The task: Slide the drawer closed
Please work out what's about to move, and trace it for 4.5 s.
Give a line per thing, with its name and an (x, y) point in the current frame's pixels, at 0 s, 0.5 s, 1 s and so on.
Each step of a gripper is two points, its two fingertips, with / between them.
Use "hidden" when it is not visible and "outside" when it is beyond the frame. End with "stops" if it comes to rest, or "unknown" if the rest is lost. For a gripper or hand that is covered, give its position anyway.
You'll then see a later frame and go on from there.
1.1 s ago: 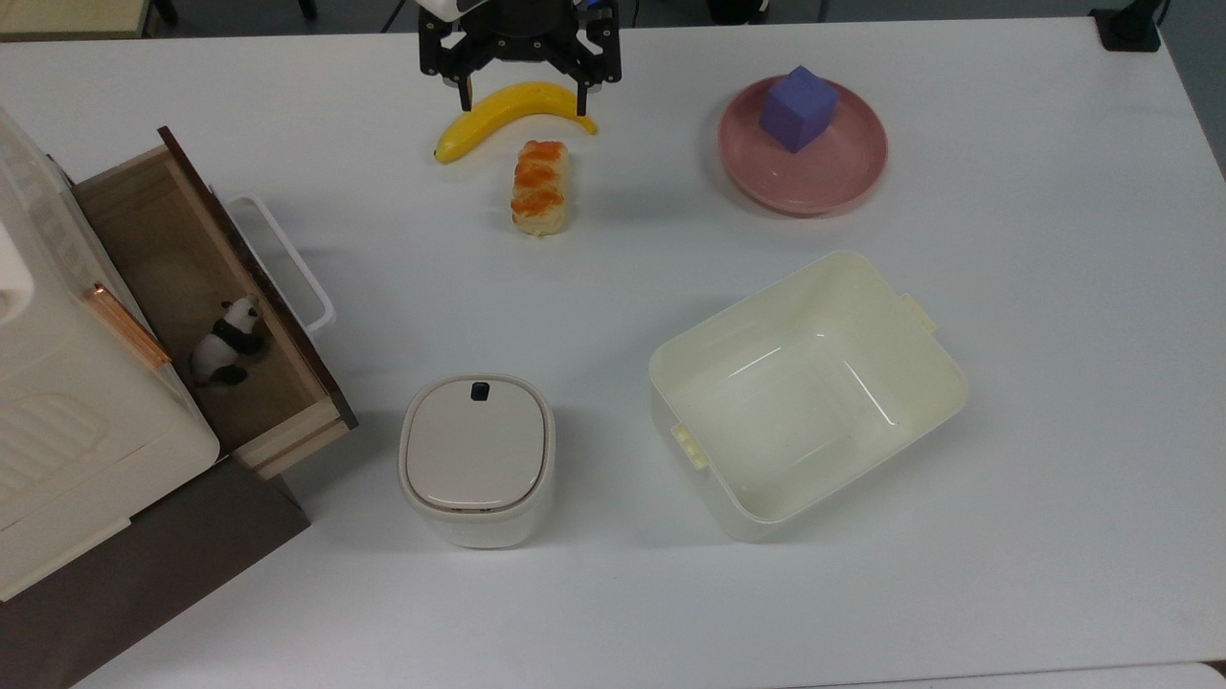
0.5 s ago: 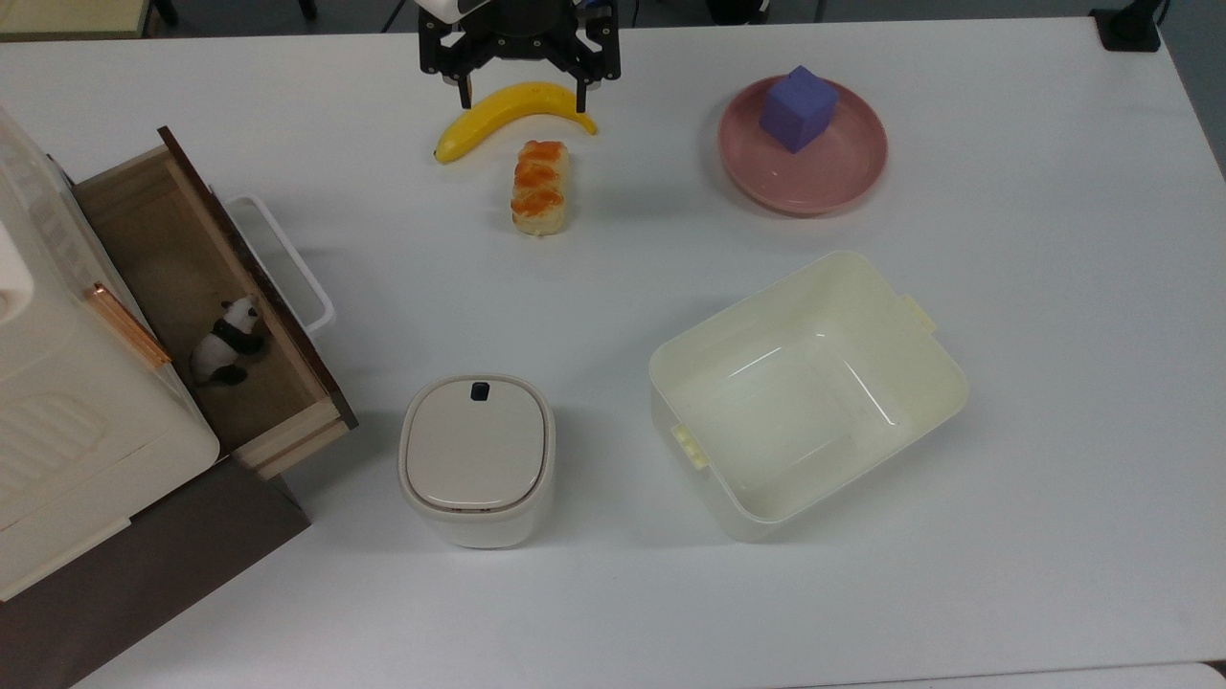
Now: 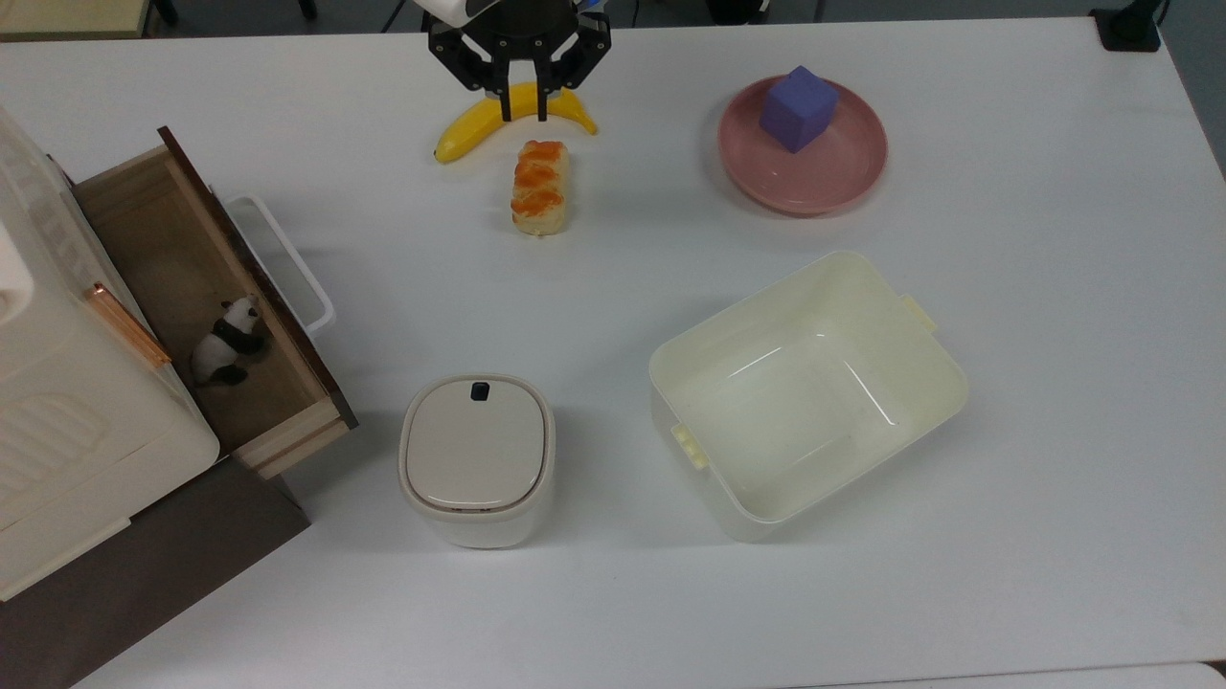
wooden drawer with white handle: (199, 310) (199, 310) (199, 310) (193, 312) (181, 317) (109, 350) (100, 354) stops
gripper: (508, 112)/(543, 112) (485, 114)/(491, 114) (381, 154)/(386, 157) (344, 209)/(347, 213) (295, 252)/(297, 255) (193, 273)/(195, 277) (212, 281)/(218, 286) (378, 239)/(390, 243) (426, 141)/(479, 151) (408, 102)/(511, 120)

